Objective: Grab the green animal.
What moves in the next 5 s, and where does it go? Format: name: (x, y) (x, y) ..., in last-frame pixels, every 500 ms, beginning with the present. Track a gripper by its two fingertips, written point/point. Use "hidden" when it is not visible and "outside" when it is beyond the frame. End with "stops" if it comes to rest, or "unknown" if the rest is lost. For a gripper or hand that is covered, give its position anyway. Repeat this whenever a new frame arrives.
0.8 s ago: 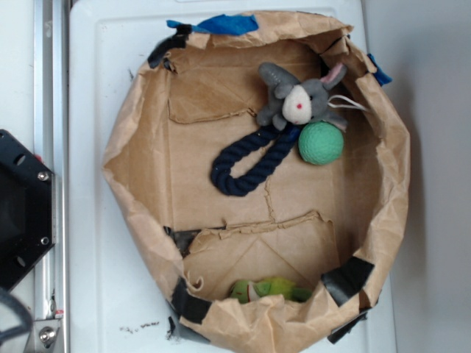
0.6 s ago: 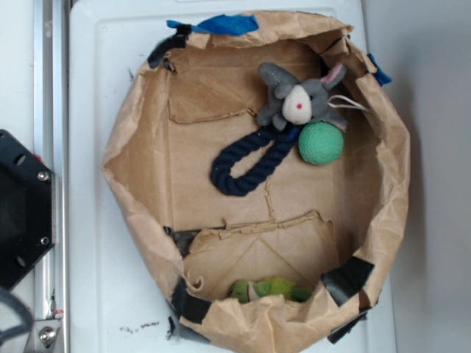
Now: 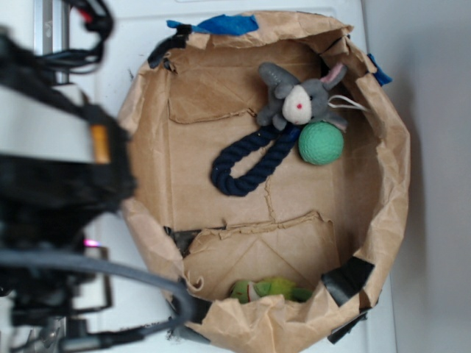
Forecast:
green plush animal: (269, 294) (269, 294) (269, 294) (269, 294) (269, 294) (270, 295) (277, 301) (278, 308) (276, 313) stops
robot's right gripper: (93, 160)/(97, 274) (224, 160)/(228, 253) (228, 165)/(221, 240) (244, 201)/(230, 270) (245, 201)/(231, 271) (263, 208)/(252, 276) (276, 236)/(263, 305) (275, 262)/(258, 330) (280, 300)/(237, 350) (278, 311)/(241, 346) (270, 311)/(244, 337)

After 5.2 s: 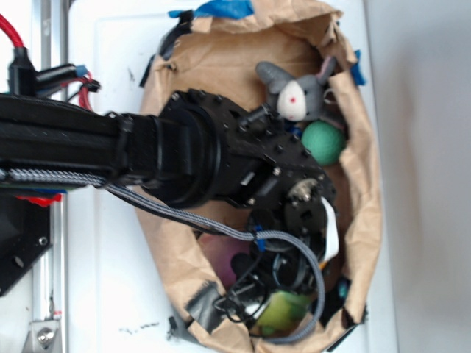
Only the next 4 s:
green plush animal: (274, 311) (270, 291) (269, 296) (270, 301) (273, 310) (274, 324) (271, 310) (266, 269) (270, 191)
robot's right gripper: (266, 305)/(244, 329) (259, 228)/(251, 244) (263, 229)/(251, 252) (278, 263)/(250, 314) (273, 302)/outside (277, 315)/outside (277, 316)/(248, 352) (276, 265)/(257, 300) (282, 191)/(275, 228)

